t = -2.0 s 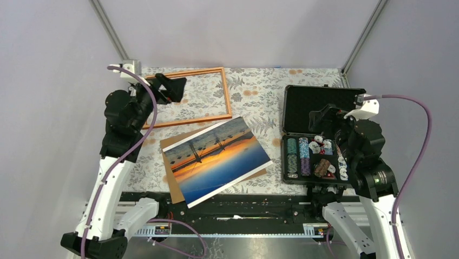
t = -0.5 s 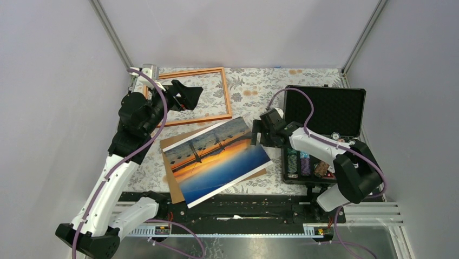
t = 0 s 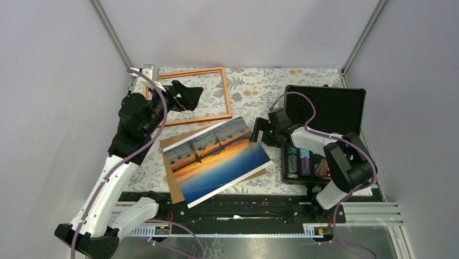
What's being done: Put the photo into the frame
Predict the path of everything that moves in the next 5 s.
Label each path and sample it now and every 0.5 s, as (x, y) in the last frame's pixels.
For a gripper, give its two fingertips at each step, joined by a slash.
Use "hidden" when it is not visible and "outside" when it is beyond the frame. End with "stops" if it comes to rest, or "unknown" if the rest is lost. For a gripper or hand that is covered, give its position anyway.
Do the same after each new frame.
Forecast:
robot's left gripper: (182, 86)/(202, 87) (183, 86)/(202, 87) (183, 86)/(202, 87) (183, 86)/(203, 87) (184, 86)/(203, 87) (189, 92)/(207, 91) (191, 151)/(207, 144) (197, 151)/(212, 143) (202, 153)/(216, 144) (204, 156)/(218, 147) (207, 154)/(220, 145)
robot's right gripper: (251, 140)/(267, 144) (249, 138)/(263, 142) (247, 138)/(259, 142) (244, 132)/(254, 137) (237, 129)/(242, 135) (229, 136)/(230, 136) (230, 137)/(230, 137) (229, 138)/(230, 139) (226, 138)/(228, 141) (226, 142)/(230, 146) (224, 141)/(228, 146)

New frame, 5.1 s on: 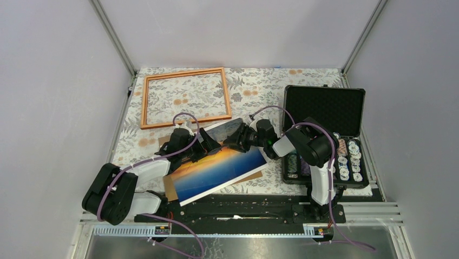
clear glazing sheet: (206, 152) (202, 150) (199, 148) (195, 129) (190, 107) (188, 98) stops
robot's left gripper: (208, 154)/(220, 145) (207, 153)/(220, 145) (197, 105)/(213, 102) (197, 83)/(217, 81) (191, 77)/(213, 74) (186, 87)/(207, 84) stops
robot's right gripper: (223, 142)/(228, 146) (223, 146)/(223, 146) (223, 138)/(223, 138) (220, 109)/(220, 109) (221, 94)/(221, 94) (222, 87)/(222, 87) (222, 90)/(222, 90) (221, 88)/(221, 88) (220, 87)/(220, 87) stops

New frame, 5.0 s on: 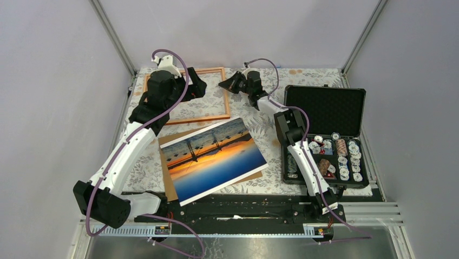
robot's right gripper: (219, 84)/(219, 84) (219, 84)/(219, 84) (219, 87)/(219, 87) (218, 88)/(218, 88) (219, 92)/(219, 92) (216, 88)/(219, 92) (213, 92)/(214, 93) (213, 92)/(213, 92) (213, 87)/(213, 87) (212, 82)/(212, 82) (211, 86)/(211, 86)

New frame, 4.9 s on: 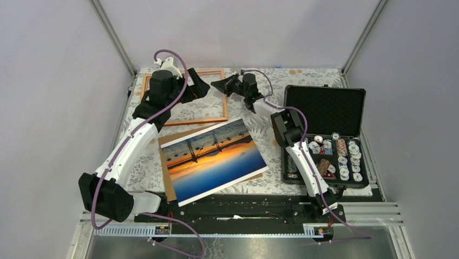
robot's left gripper: (191, 91)/(209, 86) (190, 91)/(208, 85) (190, 91)/(208, 86) (190, 92)/(208, 86) (191, 92)/(209, 86) (191, 92)/(209, 86) (191, 92)/(209, 86) (191, 92)/(209, 86) (191, 91)/(209, 86) (181, 90)/(199, 83) (136, 105)/(149, 92)
robot's right gripper: (211, 84)/(211, 84) (209, 89)/(209, 89) (210, 91)/(210, 91) (208, 89)/(208, 89) (208, 91)/(208, 91) (207, 89)/(207, 89) (204, 88)/(210, 92) (208, 88)/(221, 91) (212, 90)/(226, 93) (217, 100)/(229, 101) (214, 101)/(226, 103)

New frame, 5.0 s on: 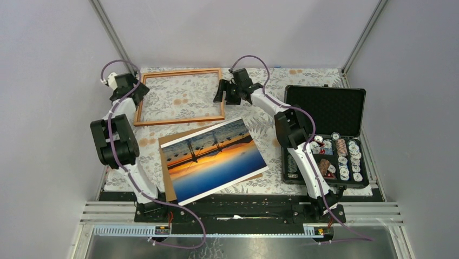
wooden picture frame: (180, 97) (181, 97) (191, 97) (208, 99) (217, 99) stops
clear glazing sheet: (180, 97) (181, 97) (191, 97) (208, 99) (217, 99) stops
robot's left gripper: (132, 105)/(144, 91) (135, 110)/(144, 95) (145, 110)/(153, 95) (167, 111)/(176, 98) (173, 112)/(180, 97) (174, 112)/(181, 97) (174, 112)/(181, 97) (173, 112)/(180, 97) (168, 112)/(175, 97) (168, 112)/(175, 97) (174, 113)/(180, 98)
robot's right gripper: (214, 101)/(226, 103) (216, 97)/(227, 101) (221, 98)/(231, 103) (242, 100)/(255, 105) (247, 99)/(262, 103) (247, 99)/(261, 102) (247, 100)/(261, 104) (245, 98)/(259, 103) (244, 89)/(251, 97) (243, 85)/(246, 93) (239, 95)/(243, 103)

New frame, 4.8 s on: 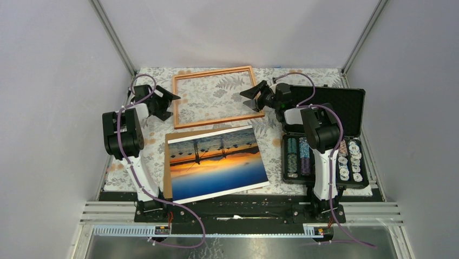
robot's right gripper: (240, 93)/(243, 102) (241, 93)/(247, 101) (246, 99)/(247, 101) (245, 100)/(245, 100) (244, 95)/(244, 95) (241, 91)/(241, 91) (241, 88)/(241, 88) (240, 87)/(240, 87) (241, 91)/(241, 91) (241, 93)/(244, 95) (238, 95)/(246, 98)

